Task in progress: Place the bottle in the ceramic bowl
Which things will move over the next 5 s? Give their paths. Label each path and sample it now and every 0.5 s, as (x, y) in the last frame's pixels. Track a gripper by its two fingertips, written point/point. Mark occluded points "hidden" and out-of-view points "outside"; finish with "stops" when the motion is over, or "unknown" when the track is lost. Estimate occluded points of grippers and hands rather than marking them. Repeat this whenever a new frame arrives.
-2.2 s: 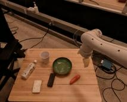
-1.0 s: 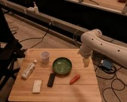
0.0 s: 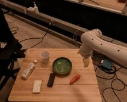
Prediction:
robot's right gripper: (85, 67)/(79, 55) (74, 65)/(66, 53) (59, 67)/(49, 55) (60, 66)/(50, 55) (51, 68)/(40, 58) (39, 68)/(29, 59) (37, 68)/(26, 59) (39, 70)/(29, 61) (33, 72)/(24, 64) (30, 73)/(24, 68) (29, 68)/(28, 68)

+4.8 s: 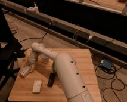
white plastic bottle: (28, 69) (28, 70) (28, 70) (30, 70) (40, 70) (50, 66) (53, 64) (50, 64) (53, 63) (57, 63) (60, 63)
robot's right gripper: (29, 71)/(27, 69) (27, 67)/(27, 66) (25, 68)/(25, 68) (31, 72)/(30, 71) (41, 70)/(41, 70) (51, 67)/(51, 66) (52, 64)/(52, 63) (48, 65)/(48, 64) (51, 64)/(51, 63) (58, 66)/(57, 61) (61, 70)/(60, 58)

